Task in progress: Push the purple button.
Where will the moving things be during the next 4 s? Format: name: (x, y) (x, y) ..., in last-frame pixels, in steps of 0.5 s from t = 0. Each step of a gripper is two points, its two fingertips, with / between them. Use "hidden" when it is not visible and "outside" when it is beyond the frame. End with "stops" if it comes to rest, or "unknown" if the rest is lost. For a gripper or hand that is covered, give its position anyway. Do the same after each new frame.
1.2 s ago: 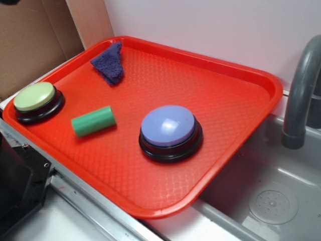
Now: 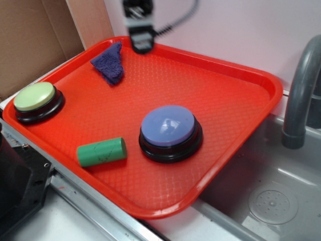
purple button: (171, 134) (171, 134) (171, 134) (171, 134) (167, 135) (157, 138) stops
robot's right gripper: (155, 25)/(156, 53) (167, 103)/(174, 136) (159, 99)/(172, 131) (158, 102)/(174, 132) (173, 113)/(189, 138) (144, 70)/(156, 98) (126, 70)/(136, 97) (99, 76)/(109, 101) (82, 52)/(97, 74)

